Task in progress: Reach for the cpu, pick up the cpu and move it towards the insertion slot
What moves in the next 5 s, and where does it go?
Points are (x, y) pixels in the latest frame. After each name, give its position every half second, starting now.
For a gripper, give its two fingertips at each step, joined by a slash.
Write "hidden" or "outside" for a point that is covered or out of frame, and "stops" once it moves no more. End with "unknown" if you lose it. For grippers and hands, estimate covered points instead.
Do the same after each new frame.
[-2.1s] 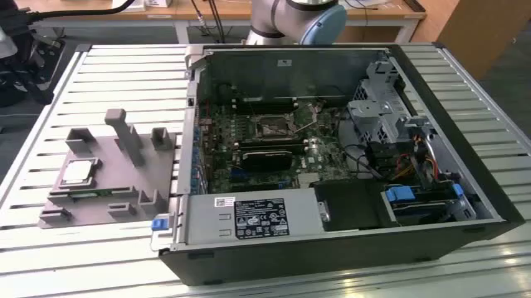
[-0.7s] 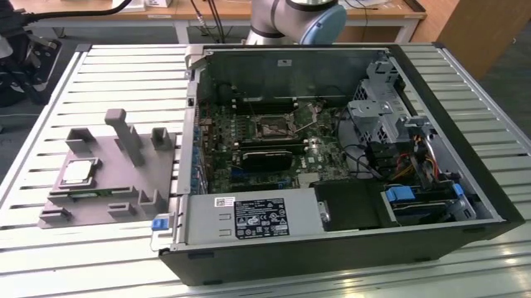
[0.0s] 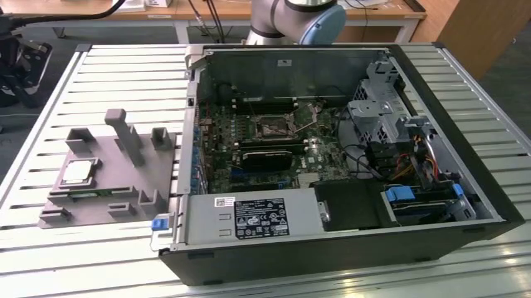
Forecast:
gripper: (37, 104)/(36, 104) (40, 107)/(32, 108) (48, 110)/(27, 111) (58, 112)/(21, 114) (64, 115)/(18, 118) (68, 119)/(19, 121) (70, 124)/(22, 126) (73, 129)/(24, 131) (73, 133)/(26, 136) (74, 138)/(27, 141) (75, 142)/(29, 145)

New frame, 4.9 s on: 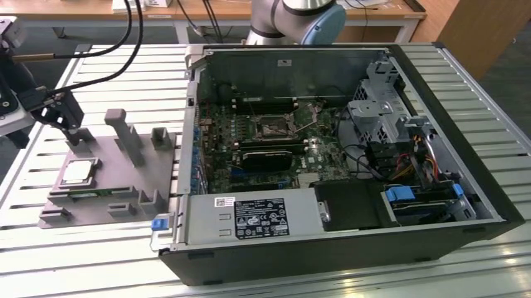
gripper: (75, 141)/(29, 144) (76, 144)/(30, 147) (78, 148)/(32, 151) (80, 151)/(35, 155) (82, 154)/(38, 157) (84, 157)/(40, 160) (86, 160)/(43, 163) (88, 162)/(46, 166) (90, 165)/(48, 168) (92, 167)/(51, 170) (94, 169)/(54, 172)

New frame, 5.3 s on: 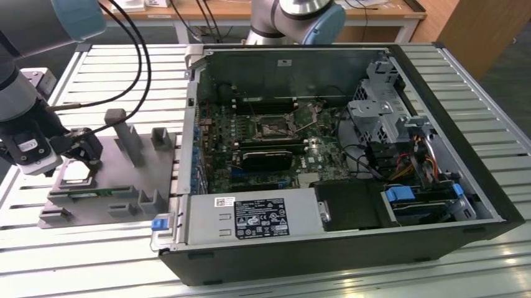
gripper: (95, 170)/(55, 173) (97, 169)/(57, 172) (97, 170)/(58, 173) (96, 170)/(59, 173) (95, 170)/(61, 172) (95, 171)/(65, 173) (94, 172)/(66, 174) (93, 172)/(68, 174) (92, 171)/(67, 172) (90, 169)/(66, 171) (88, 166)/(63, 168)

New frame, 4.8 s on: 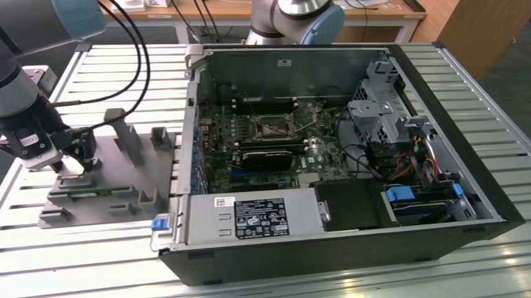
silver square CPU: (71, 166) (69, 163) (68, 163) (67, 161) (65, 159) (63, 157) (62, 156) (60, 154) (59, 153) stops
gripper: (89, 167)/(64, 169) (87, 165)/(62, 167) (86, 164)/(61, 166) (85, 163)/(60, 164) (83, 161)/(58, 162) (82, 159)/(56, 161) (81, 158)/(55, 159) (80, 156)/(53, 158) (79, 155)/(52, 157) stops

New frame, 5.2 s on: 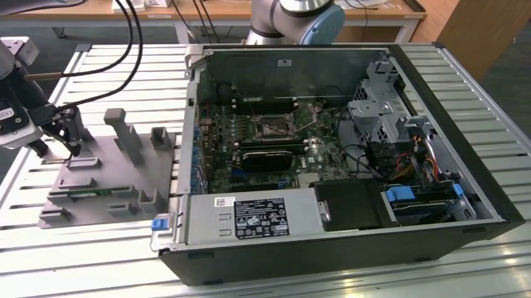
silver square CPU: (56, 150) (55, 149) (54, 148) (53, 147) (52, 146) (51, 145) (50, 144) (48, 143) (47, 142) stops
gripper: (76, 152)/(49, 154) (75, 151)/(48, 153) (75, 150)/(48, 152) (74, 149)/(47, 151) (73, 148)/(46, 150) (72, 147)/(44, 149) (71, 146)/(43, 147) (70, 144)/(42, 146) (69, 143)/(41, 145) stops

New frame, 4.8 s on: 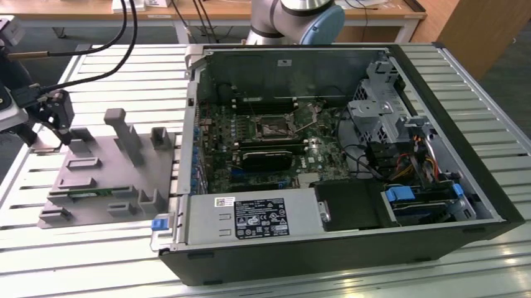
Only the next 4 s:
silver square CPU: (46, 139) (44, 137) (42, 135) (40, 133) (38, 130) (36, 128) (34, 125) (32, 123) (29, 121)
gripper: (67, 141)/(38, 142) (65, 139)/(37, 140) (64, 137)/(35, 139) (62, 135)/(33, 137) (60, 132)/(30, 134) (58, 130)/(28, 132) (56, 128)/(26, 130) (54, 126)/(24, 127) (53, 123)/(22, 125)

